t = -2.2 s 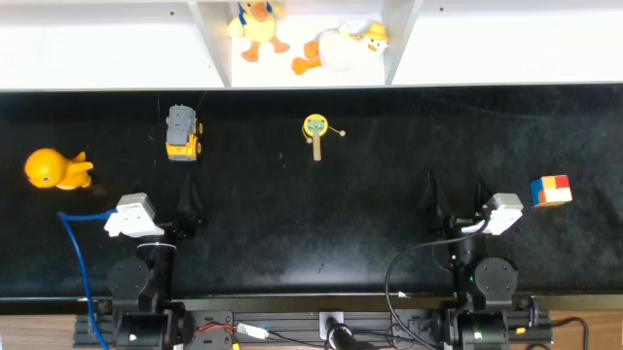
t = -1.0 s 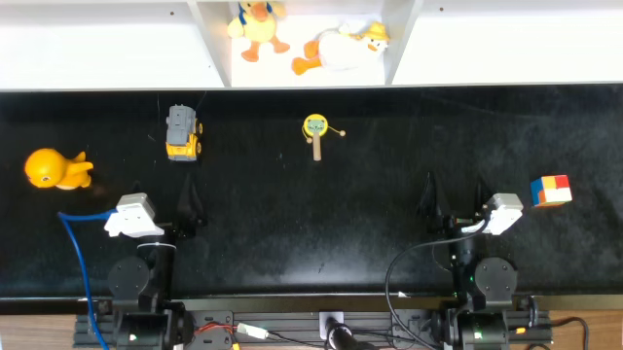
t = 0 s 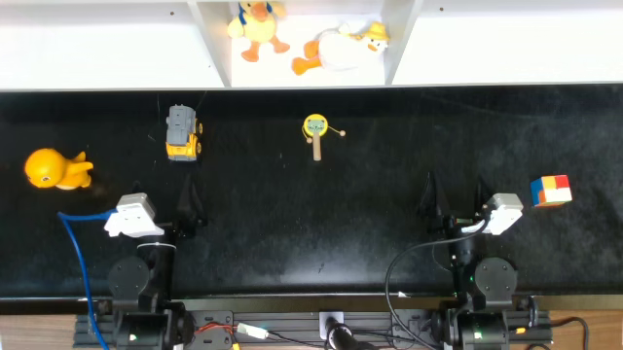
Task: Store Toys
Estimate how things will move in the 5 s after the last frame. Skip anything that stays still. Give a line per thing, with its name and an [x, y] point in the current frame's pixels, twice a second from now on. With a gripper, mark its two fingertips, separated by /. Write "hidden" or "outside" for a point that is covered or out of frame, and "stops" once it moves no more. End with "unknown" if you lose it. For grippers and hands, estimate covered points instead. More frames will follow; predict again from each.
robot's left gripper: [140, 183]/[186, 176] [140, 183]/[186, 176] [140, 183]/[186, 176] [139, 183]/[186, 176] [138, 185]/[186, 178] [57, 187]/[116, 160] [10, 157]/[68, 126] [8, 170]/[65, 142] outside/[32, 172] [12, 197]/[67, 180] [21, 189]/[73, 176]

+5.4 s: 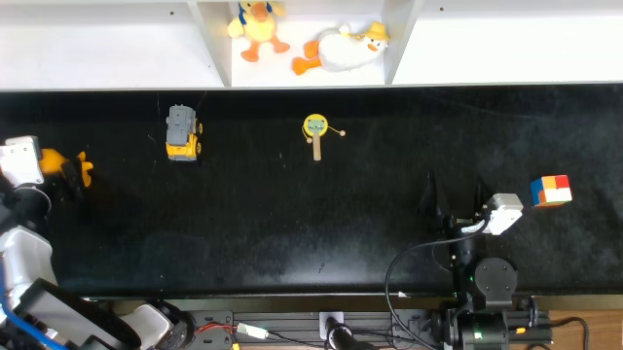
orange dinosaur toy: [57, 169] [57, 166] [54, 147] [44, 104] [53, 81] [62, 58] [68, 45] [71, 40] [69, 38] stops
robot's left gripper: [31, 171]/[76, 163] [41, 168]/[69, 163] [34, 162]/[54, 154] [20, 106]/[44, 99] [44, 66]/[65, 61] [43, 50]/[66, 45] [53, 42]/[77, 37] [46, 37]/[69, 31] [46, 37]/[69, 32] [34, 38]/[74, 27] [29, 39]/[78, 25]

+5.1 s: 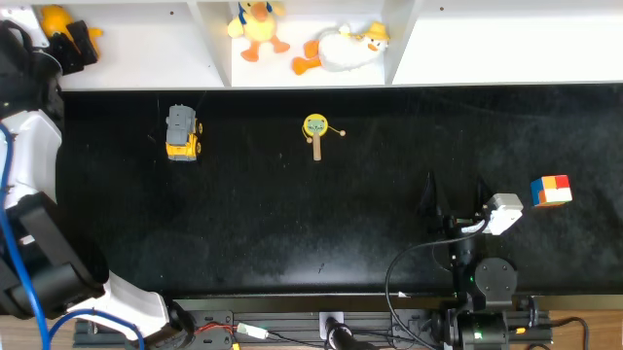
yellow and gray toy truck: [183, 133] [183, 133] [183, 133] [183, 133] [183, 133] [183, 133] [182, 133] [176, 130] [166, 110] [159, 69] [161, 46]
robot's left gripper: [32, 42]/[80, 28] [25, 88]/[76, 68] [101, 128]/[153, 116] [136, 140]/[184, 133] [153, 148]/[197, 142] [155, 147]/[198, 141] [168, 146]/[195, 143] [168, 151]/[194, 147] [144, 118]/[174, 114] [145, 81]/[174, 77] [146, 59]/[174, 55]

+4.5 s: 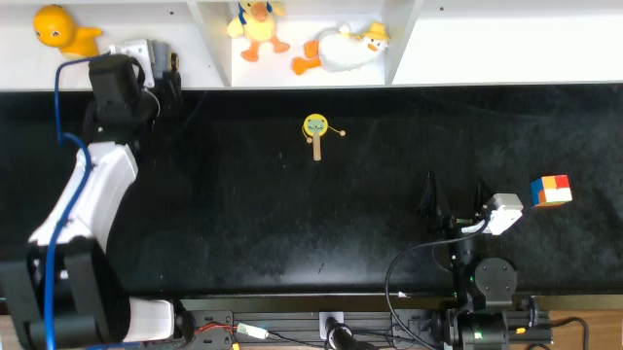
yellow and gray toy truck: [159, 69] [161, 46] stops
robot's left gripper: [145, 81]/[174, 77] [146, 59]/[174, 55] [147, 57]/[176, 53] [145, 57]/[180, 52] [140, 74]/[185, 67] [125, 156]/[181, 143] [133, 235]/[185, 219] [132, 223]/[183, 204] [118, 197]/[163, 178] [123, 194]/[169, 180] [124, 194]/[169, 179]

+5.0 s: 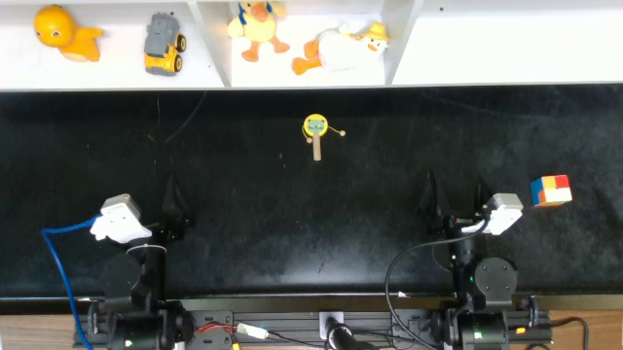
robot's right gripper: [429, 173]/[475, 174] [429, 173]/[475, 175] [429, 173]/[475, 174] [404, 182]/[445, 175] [373, 152]/[423, 131] [297, 182]/[343, 156] [293, 176]/[339, 167] [296, 161]/[340, 156] [291, 154]/[331, 144] [298, 158]/[327, 151] [314, 161]/[319, 160]

